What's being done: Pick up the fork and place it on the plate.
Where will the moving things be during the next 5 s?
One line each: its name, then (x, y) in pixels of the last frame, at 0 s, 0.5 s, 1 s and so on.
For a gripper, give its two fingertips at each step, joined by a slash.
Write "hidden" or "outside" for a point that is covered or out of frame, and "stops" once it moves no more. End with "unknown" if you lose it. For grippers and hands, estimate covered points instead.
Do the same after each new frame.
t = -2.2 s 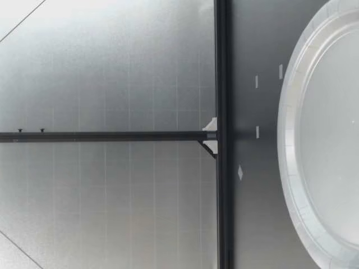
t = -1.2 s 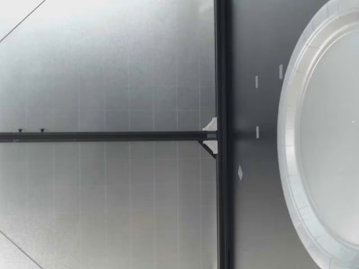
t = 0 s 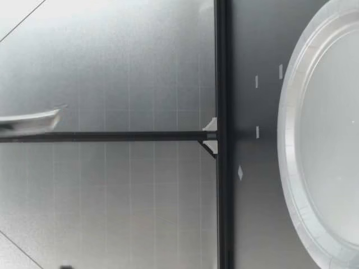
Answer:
silver fork: (13, 126) (4, 175) (13, 186) (16, 189) (18, 193) (18, 194) (18, 194) (19, 193) (26, 197) (85, 222) (270, 250)
left gripper: outside outside (0, 174)/(0, 176) (0, 178)/(0, 180) (0, 185)/(0, 186) (0, 187)/(0, 188) (0, 188)/(0, 188) (0, 188)/(0, 187) (9, 174)/(10, 169) (54, 110)/(57, 110) (71, 104)/(75, 105)
right gripper: (68, 267)/(64, 267) (22, 260)/(16, 261) (59, 231)/(37, 224) (78, 210)/(51, 210) (83, 197)/(55, 204) (74, 195)/(57, 202) (67, 195)/(58, 200) (68, 195)/(60, 200) (85, 210)/(76, 214) (136, 259)/(121, 262) outside

